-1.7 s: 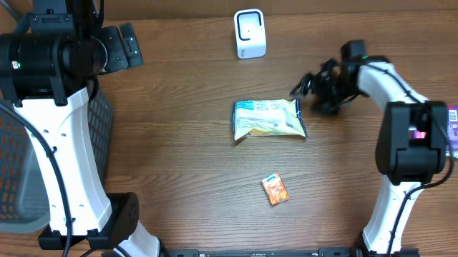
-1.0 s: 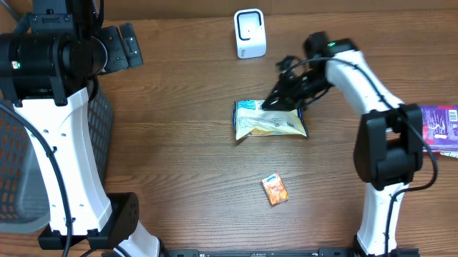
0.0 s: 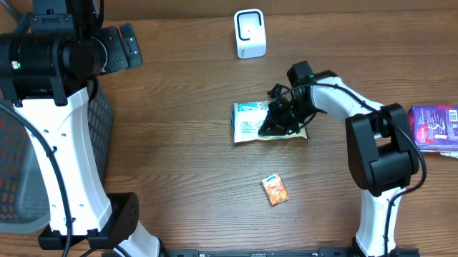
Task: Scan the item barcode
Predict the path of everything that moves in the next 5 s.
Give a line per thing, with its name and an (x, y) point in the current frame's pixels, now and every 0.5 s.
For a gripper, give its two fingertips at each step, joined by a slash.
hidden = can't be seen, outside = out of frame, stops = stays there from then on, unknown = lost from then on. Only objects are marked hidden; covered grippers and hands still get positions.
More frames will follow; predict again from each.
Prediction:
white and blue snack bag: (269, 121) (265, 115) (261, 108) (256, 102) (246, 99) (242, 94) (256, 111) (266, 119) (269, 119) (276, 121) (280, 121)
robot's left gripper: (81, 61)/(130, 48) (81, 61)/(130, 48) (80, 61)/(129, 48) (80, 61)/(129, 48) (80, 61)/(129, 48) (80, 61)/(129, 48) (107, 54)/(146, 47) (205, 65)/(205, 65) (258, 104)/(258, 104) (258, 124)/(258, 124) (262, 135)/(262, 135)
robot's right gripper: (260, 134)/(260, 134) (280, 140)/(281, 140) (290, 115)/(296, 115) (266, 109)/(290, 122) (241, 99)/(257, 116) (248, 107)/(248, 107) (276, 130)/(276, 130) (279, 133)/(279, 133) (283, 134)/(283, 134) (292, 133)/(292, 133) (281, 127)/(304, 138)

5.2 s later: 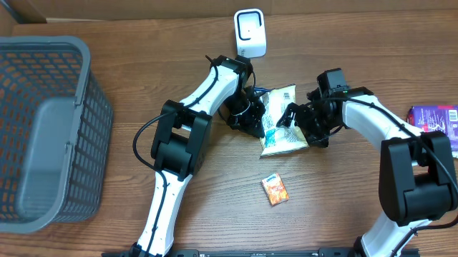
white and blue snack bag: (281, 121) (281, 121) (281, 120) (280, 116) (283, 104) (286, 93) (291, 74) (302, 25) (298, 6) (280, 17) (282, 15)
robot's left gripper: (262, 135)/(263, 135) (263, 135)/(263, 135) (263, 135)/(263, 135) (241, 121)/(258, 123) (181, 38)/(221, 43) (168, 32)/(210, 37) (136, 4)/(185, 6) (112, 11)/(164, 10) (96, 22)/(150, 19) (96, 26)/(150, 23) (96, 27)/(150, 24)
robot's right gripper: (277, 125)/(303, 140) (277, 117)/(293, 130) (285, 129)/(285, 129) (282, 123)/(282, 123) (282, 119)/(282, 119) (294, 116)/(294, 116) (307, 83)/(307, 83) (306, 27)/(306, 27) outside (286, 18)/(286, 18) (286, 18)/(286, 18)

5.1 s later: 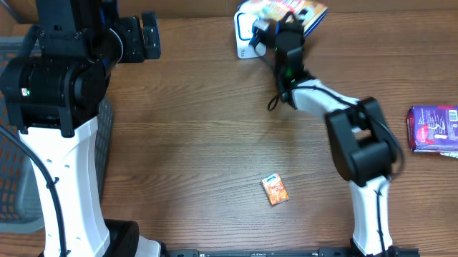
white and blue snack bag: (283, 14) (375, 79) (449, 131) (451, 130) stops
small orange tissue pack: (275, 189) (275, 189) (275, 189) (275, 189) (275, 189) (275, 189) (275, 189) (273, 189) (268, 192) (259, 185) (247, 156)
purple package: (436, 128) (434, 128) (432, 128) (429, 125) (426, 121) stops
robot's left gripper: (96, 27)/(150, 24) (100, 40)/(153, 38) (116, 47)/(166, 46) (118, 52)/(168, 51) (119, 64)/(168, 64) stops
robot's right gripper: (292, 12)/(292, 12) (439, 74)/(439, 74) outside (362, 88)/(395, 112) (295, 127)/(324, 159) (271, 173)/(292, 203) (271, 172)/(288, 203) (269, 175)/(286, 205) (265, 183)/(278, 203) (243, 185)/(258, 203) (233, 142)/(243, 163)

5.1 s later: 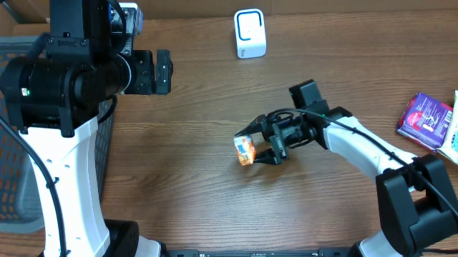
small orange tissue pack: (245, 150) (246, 148) (258, 108) (279, 42) (263, 16) (244, 22) hidden hidden hidden hidden hidden
robot's right gripper: (236, 139)/(245, 160) (238, 137)/(246, 160) (235, 96)/(242, 108) (268, 36)/(286, 41) (254, 6)/(275, 5) (233, 25)/(253, 20) (236, 27)/(259, 19) (238, 27)/(260, 19) (243, 24)/(264, 15) (245, 19)/(266, 10) (262, 20)/(283, 12)

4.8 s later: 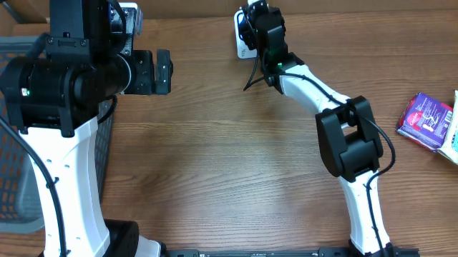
robot's left gripper: (119, 67)/(168, 68) (119, 67)/(168, 68) (119, 67)/(168, 68) outside outside/(61, 4) outside/(40, 154) outside/(22, 207) outside/(38, 242) outside/(41, 227) outside/(48, 218) (13, 196)/(71, 173)
robot's right gripper: (247, 18)/(269, 8) (328, 37)/(351, 31) (435, 94)/outside outside outside (450, 55)/outside outside (434, 202)/outside (387, 141)/(432, 135) (368, 135)/(399, 137) (356, 139)/(384, 147)

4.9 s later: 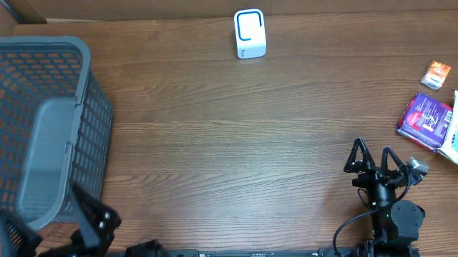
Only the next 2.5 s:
robot's left gripper: outside/(64, 186) (65, 160)/(107, 143) (93, 154)/(129, 140) (104, 155)/(138, 142) (113, 154)/(147, 143) (116, 158)/(149, 146)

